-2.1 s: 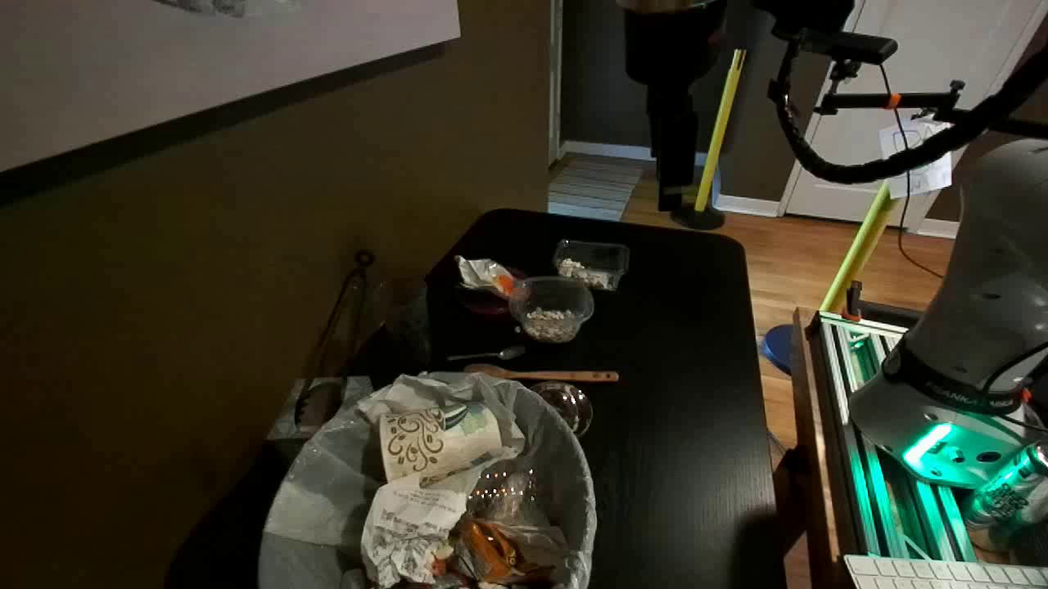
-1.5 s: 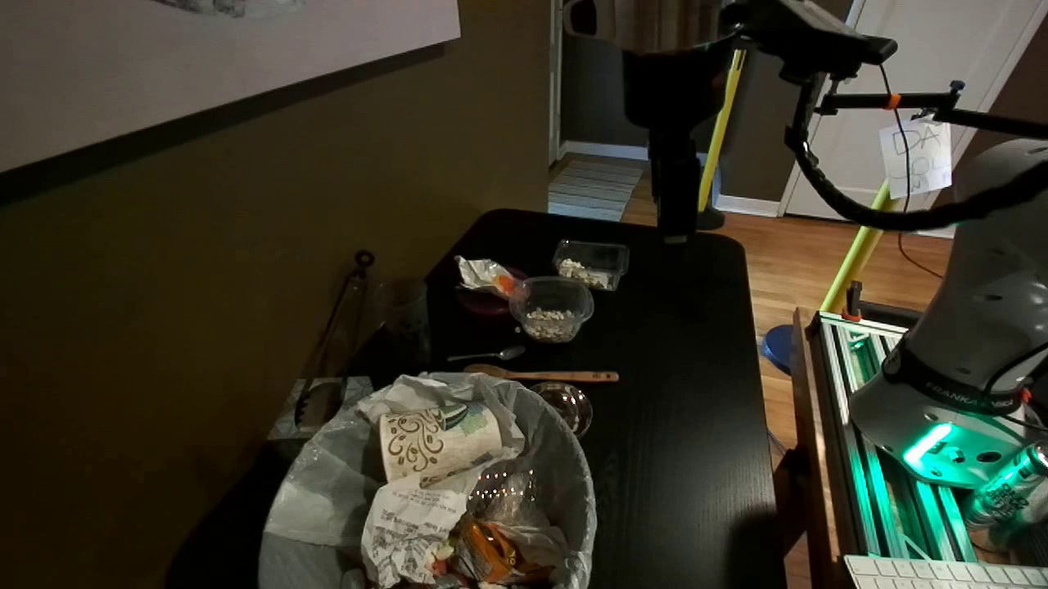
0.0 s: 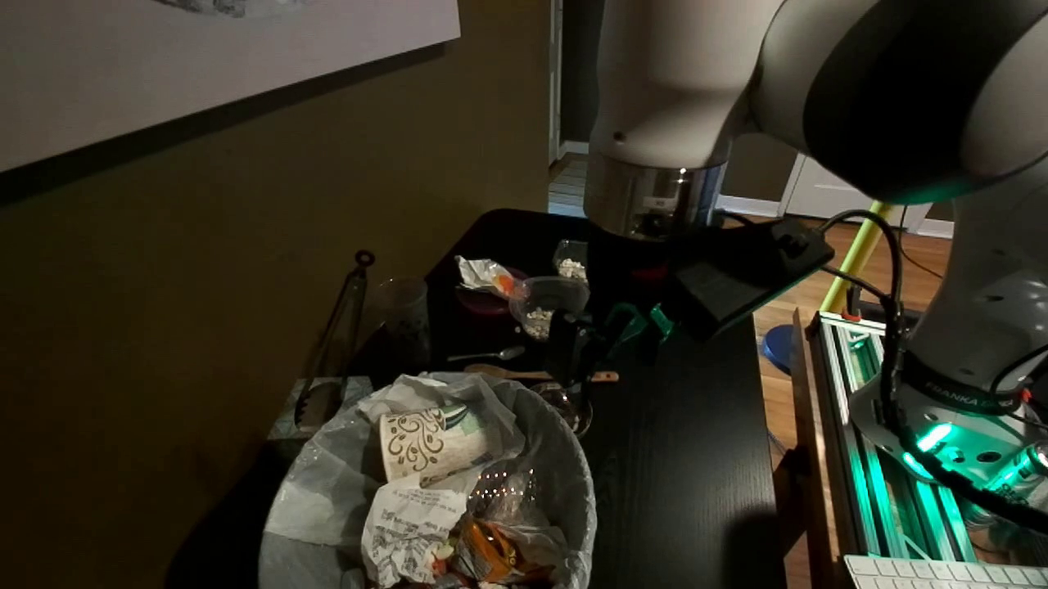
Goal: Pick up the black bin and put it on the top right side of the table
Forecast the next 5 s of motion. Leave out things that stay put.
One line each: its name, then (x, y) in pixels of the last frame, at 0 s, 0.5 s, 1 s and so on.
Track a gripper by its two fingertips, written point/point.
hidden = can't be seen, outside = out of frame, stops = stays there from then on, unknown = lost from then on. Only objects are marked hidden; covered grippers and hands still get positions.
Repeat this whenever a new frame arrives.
black bin with white liner: (431, 515) (431, 515) (431, 515) (432, 514) (436, 506) (380, 478) (320, 371) (336, 356) (375, 258) (387, 168) (400, 78)
gripper: (641, 359)/(579, 398) (627, 372)/(554, 399) (606, 402)/(532, 421) (598, 439)/(558, 453) (570, 458)/(565, 459) (536, 432)/(532, 432) (505, 337)/(500, 336) (533, 347)/(529, 346) (582, 204)/(577, 202) (587, 182)/(581, 180) (536, 86)/(532, 83)

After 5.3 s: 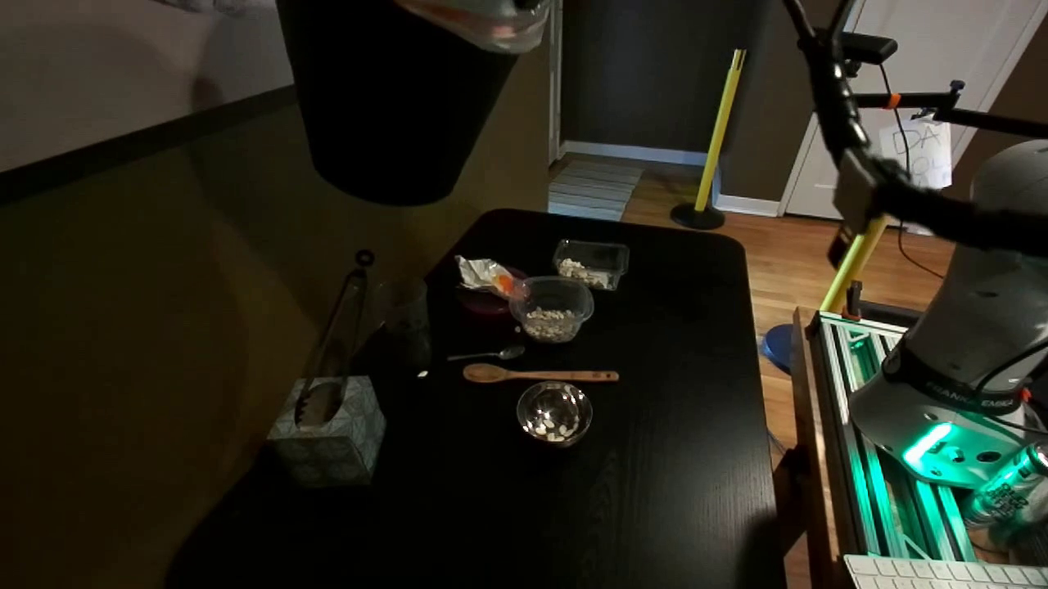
black bin with white liner: (406, 29) (429, 12) (477, 29) (520, 50) (545, 66) (542, 67) (551, 93) (546, 107) (540, 114) (543, 140) (535, 162)
gripper: (522, 5)/(519, 2) outside (532, 15)/(531, 12) (554, 36)/(554, 34) (556, 45)/(556, 44) (554, 45)/(554, 44) (561, 64)/(561, 63) (562, 71)/(562, 71) (554, 89)/(553, 88) (551, 122)/(551, 121) (547, 151)/(546, 150)

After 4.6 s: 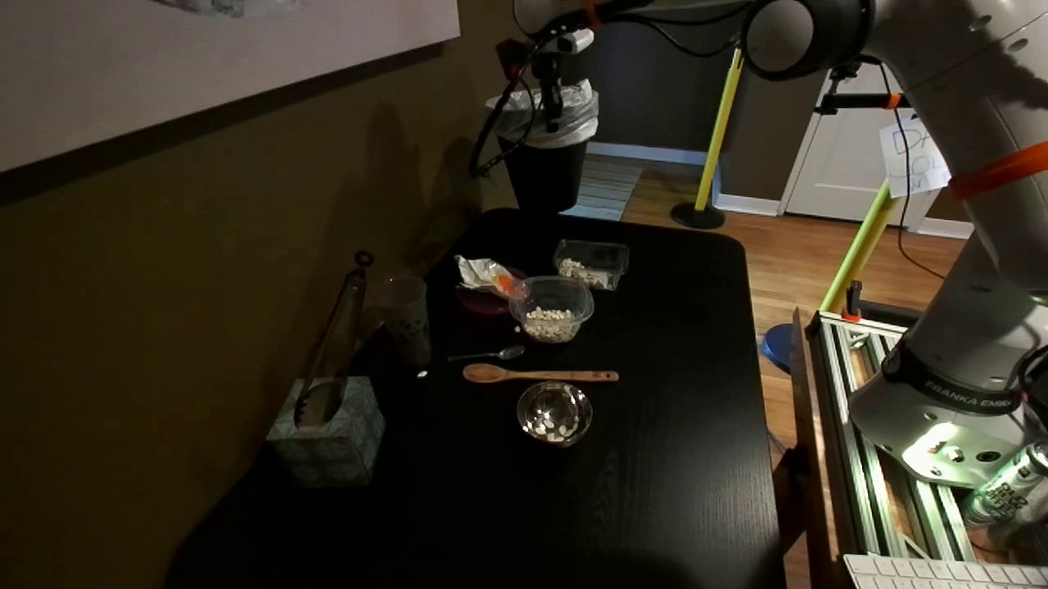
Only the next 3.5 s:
black bin with white liner: (544, 146) (535, 163) (530, 166) (528, 170) stops
gripper: (555, 130)/(555, 129) (544, 152)/(543, 151) (540, 154)/(540, 153) (537, 161)/(537, 160) (537, 165)/(537, 164) (536, 170)/(535, 169) (535, 168)/(532, 161) (536, 142)/(527, 124)

